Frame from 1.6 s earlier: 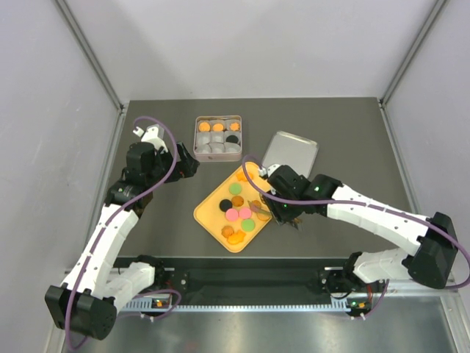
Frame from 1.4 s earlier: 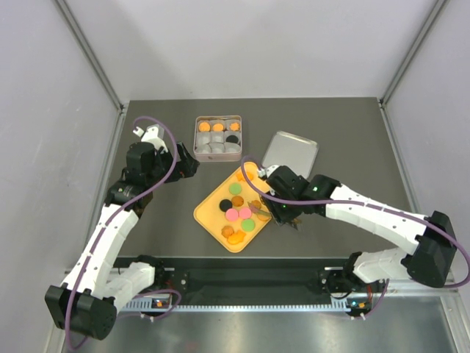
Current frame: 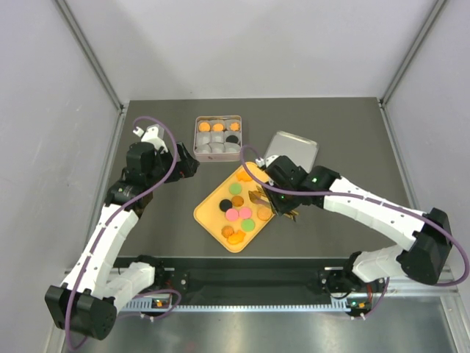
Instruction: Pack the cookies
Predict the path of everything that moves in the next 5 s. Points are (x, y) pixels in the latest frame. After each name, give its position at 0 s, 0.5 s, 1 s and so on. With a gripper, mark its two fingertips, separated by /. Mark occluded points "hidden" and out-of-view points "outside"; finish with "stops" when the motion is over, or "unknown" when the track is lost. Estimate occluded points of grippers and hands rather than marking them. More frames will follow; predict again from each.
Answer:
orange swirl cookie: (257, 196) (244, 154) (233, 135) (223, 132) (218, 134) (217, 138) stops
round orange sandwich cookie: (264, 213) (264, 213) (264, 213) (264, 213) (264, 213) (264, 213) (264, 213) (264, 213) (264, 213) (264, 213) (257, 198)
metal tongs: (272, 204) (259, 166) (247, 149) (237, 146) (231, 146) (231, 145) (244, 152) (263, 180) (272, 200) (281, 219) (274, 208)
robot's right gripper: (275, 209)/(282, 205) (261, 177)/(268, 173) (238, 146)/(245, 143) (230, 149)/(237, 147) (228, 150)/(236, 147) (228, 150)/(237, 147) (244, 145)/(254, 142) (274, 204)/(283, 199) (282, 221)/(291, 215) (282, 226)/(292, 219) (283, 227)/(291, 221)

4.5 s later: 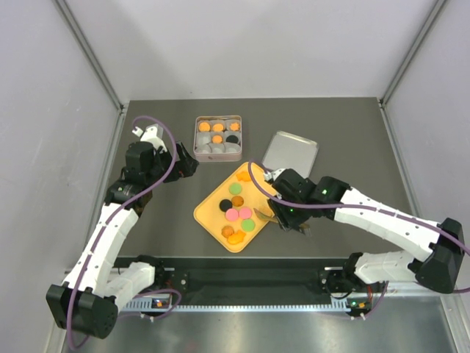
round orange sandwich cookie: (264, 213) (258, 199) (250, 183) (226, 139) (207, 128) (206, 131) (206, 132) (205, 133) (205, 135) (205, 137) (204, 139)
metal tongs: (281, 219) (274, 208) (266, 196) (242, 154) (221, 144) (219, 147) (218, 148) (218, 148) (218, 148) (229, 156) (241, 164)
robot's right gripper: (282, 225)/(292, 219) (283, 227)/(291, 221) (276, 212)/(284, 207) (240, 156)/(248, 153) (220, 148)/(227, 145) (216, 152)/(222, 150) (215, 153)/(222, 150) (215, 153)/(223, 150) (214, 154)/(223, 150) (214, 152)/(223, 148) (231, 147)/(240, 143)

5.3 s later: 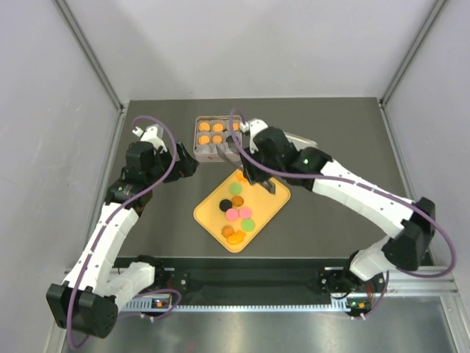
pink sandwich cookie: (232, 215) (232, 215) (232, 215) (232, 215) (232, 214) (233, 207) (235, 187) (236, 164) (234, 132) (231, 140) (232, 145)
metal tongs: (247, 168) (249, 189) (251, 210) (252, 223) (250, 223) (251, 217) (254, 199) (256, 178) (248, 146) (245, 151) (245, 154)
robot's right gripper: (245, 174)/(254, 169) (254, 227)/(263, 219) (254, 229)/(263, 220) (251, 229)/(261, 220) (250, 229)/(259, 220) (251, 228)/(258, 221) (253, 221)/(260, 215) (254, 178)/(263, 173) (245, 151)/(253, 148) (243, 154)/(251, 151) (244, 159)/(252, 156)

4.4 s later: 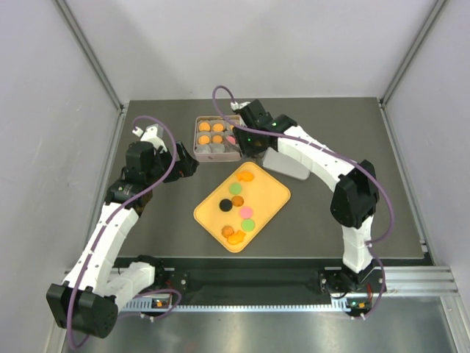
pink sandwich cookie: (246, 213) (246, 213) (246, 213) (246, 213) (246, 213) (246, 213) (246, 213) (246, 213) (246, 212) (248, 208) (244, 176)
metal tongs: (245, 151) (245, 154) (245, 154) (245, 142) (250, 161) (257, 189) (264, 217) (262, 220) (262, 221) (263, 218) (262, 190)
robot's right gripper: (243, 154)/(250, 151) (244, 159)/(252, 156) (243, 159)/(252, 155) (241, 147)/(250, 143) (255, 174)/(265, 169) (266, 219)/(274, 213) (263, 225)/(272, 218) (263, 225)/(272, 218) (263, 227)/(272, 220) (266, 225)/(273, 220) (263, 196)/(270, 191)

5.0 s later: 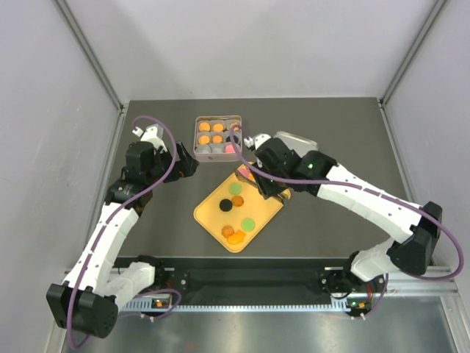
pink sandwich cookie: (244, 173) (229, 140) (219, 143) (218, 145) (217, 147) stops
metal tongs: (262, 188) (245, 154) (231, 154) (230, 154) (229, 154) (237, 167) (248, 184) (259, 201) (260, 208) (258, 211) (258, 212)
robot's right gripper: (262, 190)/(269, 185) (244, 157)/(251, 153) (231, 159)/(238, 155) (229, 158)/(237, 154) (228, 159)/(237, 154) (227, 150)/(237, 146) (258, 171)/(269, 165) (261, 210)/(270, 204) (261, 216)/(270, 209) (259, 219)/(268, 212) (258, 219)/(267, 212)

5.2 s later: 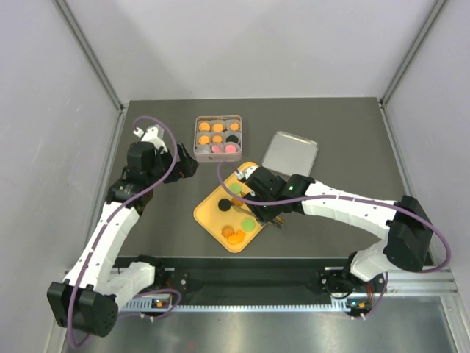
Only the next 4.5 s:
orange-brown chip cookie: (237, 201) (237, 200) (240, 197) (233, 171) (223, 154) (213, 147) (206, 143) (204, 145) stops
metal tongs: (258, 212) (258, 212) (260, 208) (254, 185) (242, 169) (229, 161) (221, 156) (219, 157) (228, 152) (266, 140)
robot's right gripper: (258, 219)/(267, 212) (259, 218)/(266, 213) (263, 212)/(270, 207) (258, 195)/(266, 190) (235, 163)/(243, 158) (224, 161)/(231, 157) (219, 163)/(227, 159) (217, 164)/(225, 159) (215, 158)/(223, 154) (255, 142)/(263, 140)

